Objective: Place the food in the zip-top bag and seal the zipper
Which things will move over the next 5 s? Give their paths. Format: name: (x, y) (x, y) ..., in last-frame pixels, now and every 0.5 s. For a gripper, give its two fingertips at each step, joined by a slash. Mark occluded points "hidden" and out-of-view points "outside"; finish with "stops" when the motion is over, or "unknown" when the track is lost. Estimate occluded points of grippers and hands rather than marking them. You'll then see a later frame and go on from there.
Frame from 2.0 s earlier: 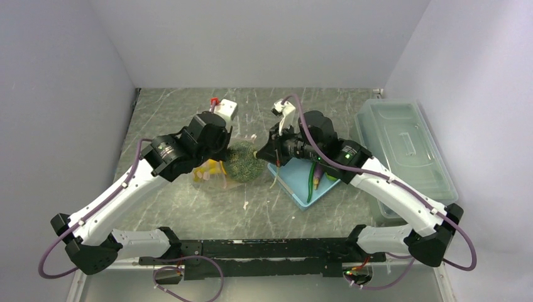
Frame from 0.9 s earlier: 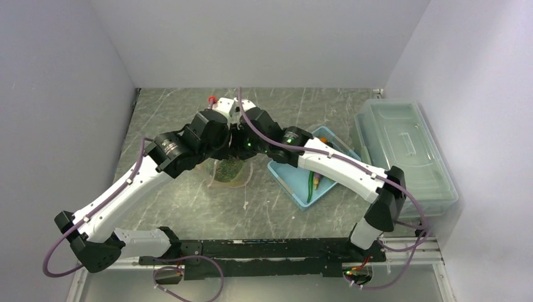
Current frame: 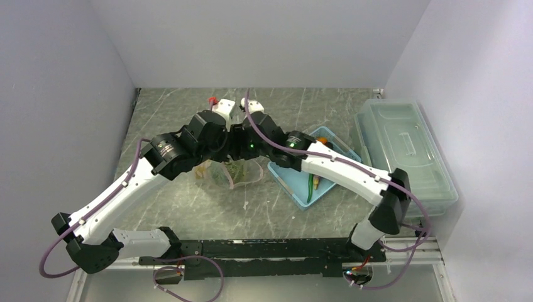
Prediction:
clear zip-top bag: (228, 168) (225, 165) (224, 165) (225, 165) (229, 160) (227, 158) (221, 163) (215, 168) stops
netted green melon: (225, 170) (219, 169) (219, 169) (220, 169) (224, 166) (222, 166) (214, 171) (207, 176) stops
yellow banana: (215, 165) (221, 162) (222, 162) (224, 160) (231, 153) (229, 152) (220, 158) (211, 163) stops
robot's left gripper: (229, 148)/(229, 148) (224, 145)/(224, 145) (223, 144)/(223, 144) (221, 144)/(221, 144) (211, 149)/(211, 149) (198, 123)/(198, 123) (199, 130)/(199, 130) (209, 141)/(209, 141) (212, 145)/(212, 145) (217, 147)/(217, 147) (215, 148)/(215, 148)
robot's right gripper: (229, 151)/(240, 148) (243, 141)/(258, 138) (245, 164)/(258, 160) (248, 158)/(251, 157) (256, 140)/(256, 140) (246, 112)/(246, 112) (235, 138)/(235, 138) (240, 153)/(242, 153) (244, 143)/(258, 139) (286, 131)/(305, 130) (310, 148)/(334, 148)

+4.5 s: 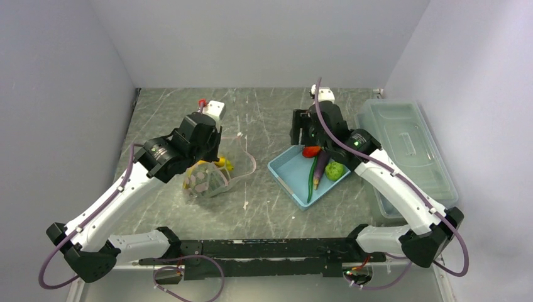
bumpy light green fruit: (335, 171) (335, 171) (335, 171) (335, 171) (335, 172) (335, 168) (325, 157) (297, 148) (268, 139) (254, 144) (244, 154)
robot's right gripper: (291, 133)/(310, 132) (313, 150)/(336, 150) (322, 163)/(346, 163) (323, 167)/(347, 166) (325, 171)/(347, 171) (328, 171)/(346, 171) (325, 151)/(343, 152) (305, 138)/(322, 139) (263, 138)/(278, 133) (236, 148)/(250, 141) (225, 164)/(240, 155)

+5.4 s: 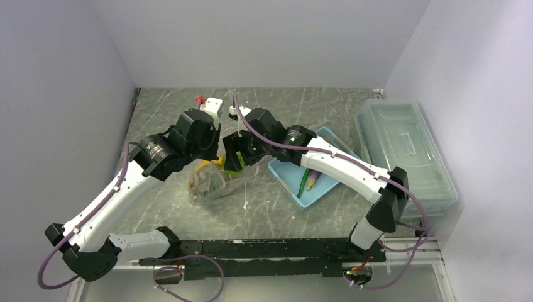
clear zip-top bag: (220, 171) (221, 172) (222, 172) (222, 172) (220, 171) (226, 162) (228, 159) (228, 159) (223, 168) stops
netted green melon: (208, 180) (210, 180) (210, 180) (210, 180) (208, 181) (219, 173) (223, 170) (222, 171) (216, 175) stops
yellow banana: (212, 164) (214, 163) (215, 163) (215, 164) (215, 164) (224, 155) (227, 152) (227, 153) (227, 161) stops
bumpy light green fruit: (236, 164) (240, 167) (239, 170) (239, 171) (237, 170) (236, 161) (236, 158) (236, 159) (231, 175) (227, 181) (230, 180)
robot's left gripper: (217, 146)/(217, 146) (217, 147)/(217, 147) (217, 147)/(217, 147) (217, 147)/(217, 147) (214, 149)/(214, 149) (206, 146)/(206, 146) (203, 147)/(203, 147) (203, 146)/(203, 146) (203, 146)/(203, 146) (206, 146)/(206, 146) (209, 145)/(209, 145)
robot's right gripper: (227, 166)/(242, 157) (225, 167)/(246, 155) (231, 157)/(253, 145) (247, 157)/(266, 148) (252, 160)/(256, 158) (244, 140)/(244, 140) (245, 138)/(245, 138) (245, 140)/(256, 135) (272, 122)/(292, 117) (304, 137)/(326, 137) (308, 165)/(331, 167)

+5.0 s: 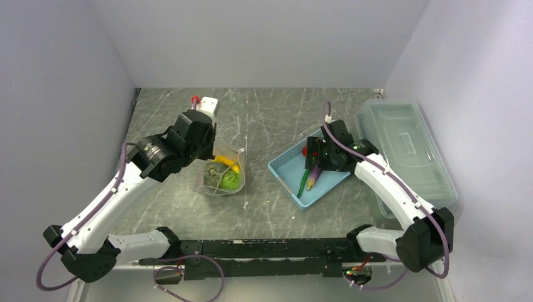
clear zip-top bag: (222, 168) (223, 164) (223, 155) stops
yellow banana: (226, 161) (226, 158) (223, 149) stops
bumpy light green fruit: (231, 180) (233, 172) (233, 163) stops
purple eggplant: (319, 168) (319, 168) (319, 168) (320, 166) (320, 156) (311, 168) (311, 185) (309, 193) (298, 186) (296, 180) (296, 179)
robot's left gripper: (210, 145)/(210, 145) (212, 135)/(212, 135) (206, 126)/(206, 126) (209, 127)/(209, 127) (210, 128)/(210, 128) (211, 129)/(211, 129) stops
robot's right gripper: (307, 165)/(331, 167) (305, 170)/(324, 173) (309, 174)/(323, 176) (314, 175)/(322, 177) (316, 159)/(324, 160) (305, 177)/(313, 176) (307, 197)/(316, 196) (306, 204)/(314, 203) (304, 204)/(318, 201) (305, 188)/(322, 187) (300, 182)/(315, 184)

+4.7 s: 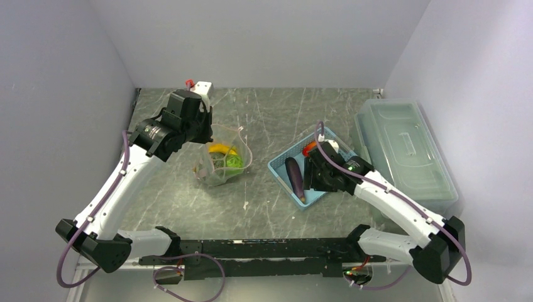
purple eggplant: (296, 179) (296, 179) (295, 179) (296, 172) (299, 164) (301, 163) (296, 159) (281, 154) (262, 151) (248, 152) (241, 153)
robot's left gripper: (211, 132)/(211, 132) (212, 133)/(212, 133) (212, 133)/(212, 133) (212, 133)/(212, 133) (213, 133)/(213, 133) (213, 133)/(213, 133) (214, 134)/(214, 134) (220, 134)/(220, 134) (222, 135)/(222, 135) (226, 137)/(226, 137) (227, 138)/(227, 138)
robot's right gripper: (305, 185)/(321, 187) (296, 182)/(308, 184) (293, 183)/(302, 184) (296, 178)/(306, 179) (300, 162)/(309, 162) (304, 165)/(313, 165) (301, 161)/(309, 159) (286, 155)/(293, 152) (266, 152)/(273, 148) (247, 147)/(255, 144) (240, 154)/(248, 150)

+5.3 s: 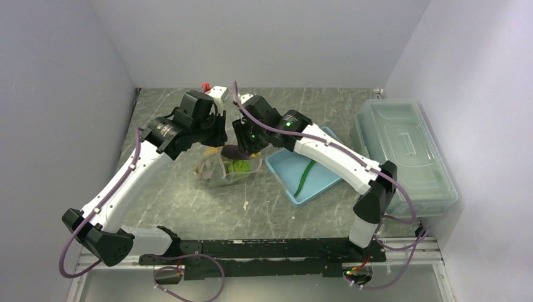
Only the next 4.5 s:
purple eggplant: (240, 153) (239, 162) (234, 165) (233, 165) (232, 166) (232, 165) (234, 160) (237, 150) stops
robot's right gripper: (241, 149)/(248, 146) (246, 142)/(259, 137) (249, 162)/(257, 158) (247, 165)/(257, 161) (244, 167)/(254, 163) (243, 172)/(248, 170) (247, 163)/(249, 163) (247, 155)/(250, 154) (244, 156)/(248, 154) (239, 157)/(242, 156)

